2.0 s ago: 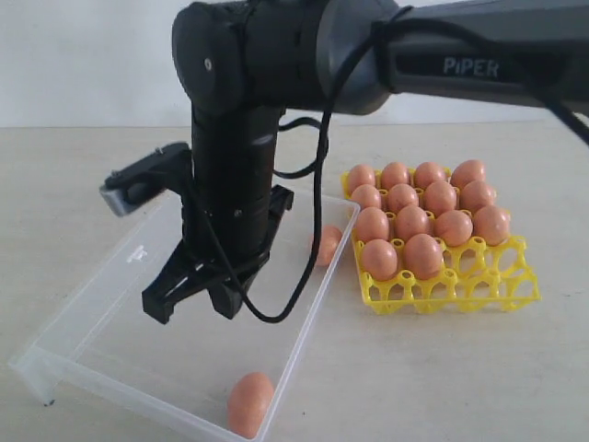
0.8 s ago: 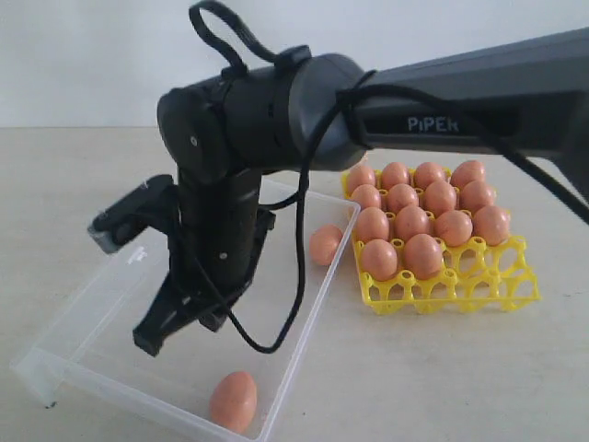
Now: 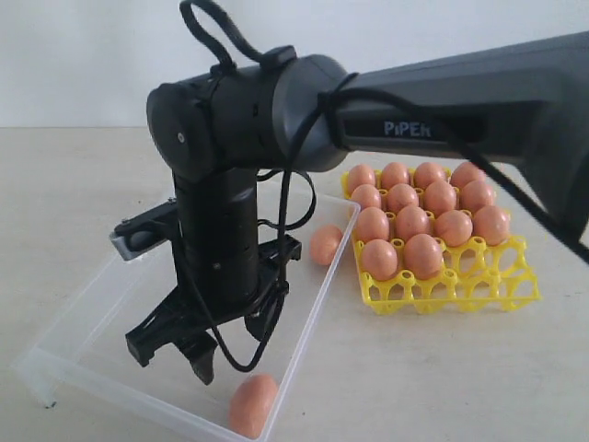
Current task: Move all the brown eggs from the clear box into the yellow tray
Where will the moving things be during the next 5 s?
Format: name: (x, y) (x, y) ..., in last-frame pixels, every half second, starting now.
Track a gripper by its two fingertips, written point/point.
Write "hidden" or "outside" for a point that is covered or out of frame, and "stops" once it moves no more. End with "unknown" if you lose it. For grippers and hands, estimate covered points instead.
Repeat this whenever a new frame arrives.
brown egg: (327, 245) (327, 245) (327, 245) (327, 245) (327, 246) (324, 252) (312, 255) (276, 217) (238, 162) (349, 80) (518, 66)
brown egg: (253, 404) (253, 405) (253, 405) (257, 409) (266, 414) (272, 416) stops
robot's right gripper: (200, 375)/(252, 334) (195, 401)/(254, 369) (211, 391)/(266, 356) (266, 360)/(299, 313) (302, 275)/(339, 239) (297, 256)/(338, 228) (286, 266)/(323, 248) (277, 266)/(309, 245) (180, 52)/(228, 43) (289, 73)/(335, 77) (565, 42)/outside

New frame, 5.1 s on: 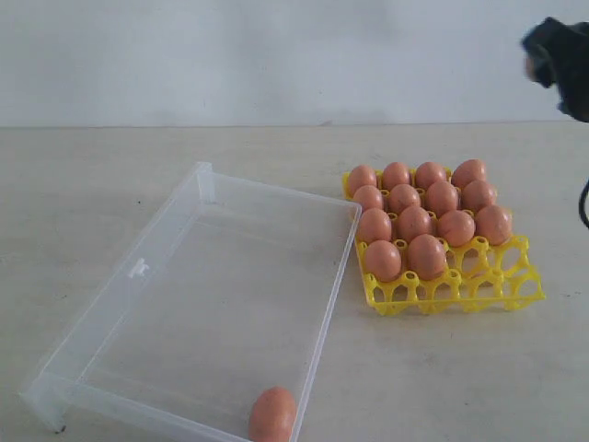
brown egg: (542, 64) (485, 207) (471, 234) (469, 251) (469, 258) stops
robot's right gripper: (520, 33)/(549, 57) (458, 206)/(486, 205) (445, 243)/(471, 243) (450, 225)/(480, 227) (440, 180)/(462, 182) (247, 100)/(247, 100) (348, 227)/(348, 227) (211, 282)/(211, 282) (215, 376)/(260, 341) (234, 401)/(280, 367) (231, 395)/(282, 364)

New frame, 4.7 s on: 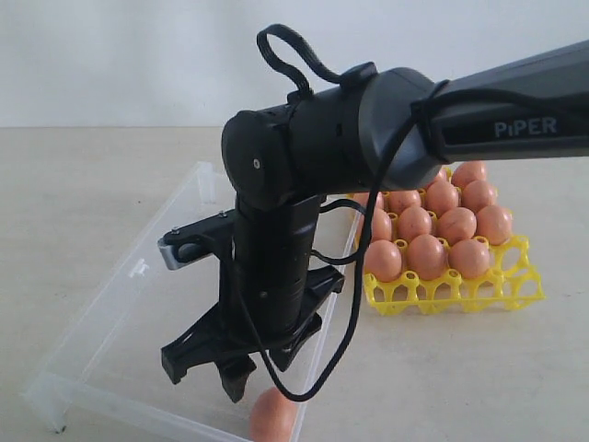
brown egg: (272, 416) (283, 422) (303, 440) (292, 440) (299, 440) (299, 440) (299, 440) hidden hidden (230, 427) hidden
clear plastic box: (207, 314) (218, 325) (221, 333) (221, 333) (221, 333) (221, 333) (221, 333) (223, 333) (228, 333) stops
robot's right gripper: (228, 393)/(275, 363) (235, 429)/(305, 385) outside/(303, 420) (167, 357)/(219, 333) (198, 318)/(200, 316) (196, 346)/(196, 346) (249, 334)/(249, 334) (322, 439)/(322, 439) outside (273, 427)/(274, 427) (224, 365)/(233, 334)

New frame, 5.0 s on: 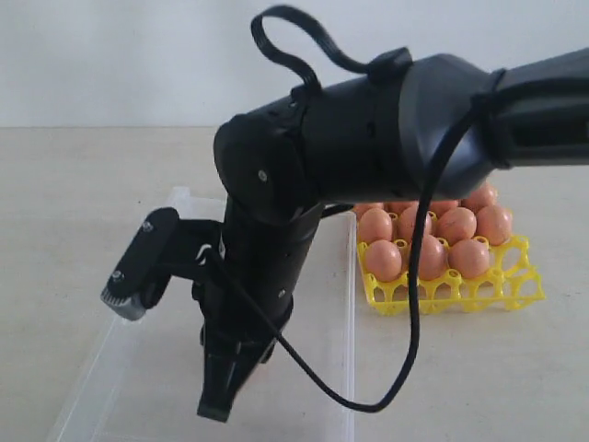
brown egg: hidden (332, 320) (336, 308) (337, 313) (336, 287) (336, 285) (334, 282) (326, 287) (366, 235) (529, 60) (568, 80)
clear plastic box: (230, 334) (237, 334) (245, 334) stops
robot's right gripper: (231, 371)/(238, 348) (261, 359)/(299, 319) (253, 297)/(296, 262) (287, 334)/(336, 304) (282, 329)/(326, 299) (294, 296)/(332, 264) (300, 282)/(342, 255) (314, 287)/(353, 266) (261, 288)/(293, 261) (423, 25)/(464, 38) outside

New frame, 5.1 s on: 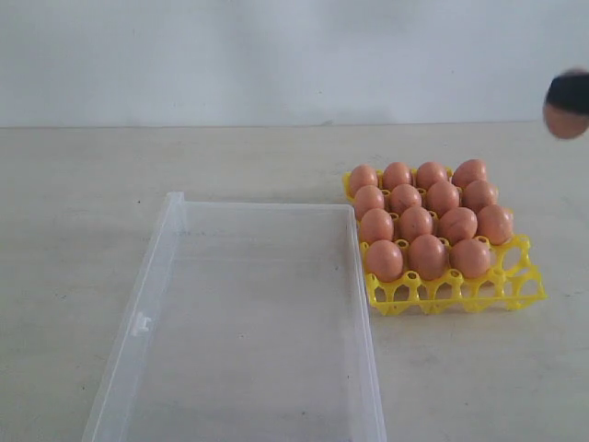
brown egg: (567, 104) (498, 189) (498, 223) (498, 237) (498, 239) (499, 246) (502, 251) (505, 257) stops
robot's right gripper: (550, 91)/(569, 99) (477, 185)/(505, 176) (475, 228)/(501, 218) (472, 237)/(498, 226) (473, 236)/(501, 228) (474, 237)/(503, 229) (473, 236)/(502, 229) (482, 202)/(513, 193) (498, 59)/(499, 59) outside outside

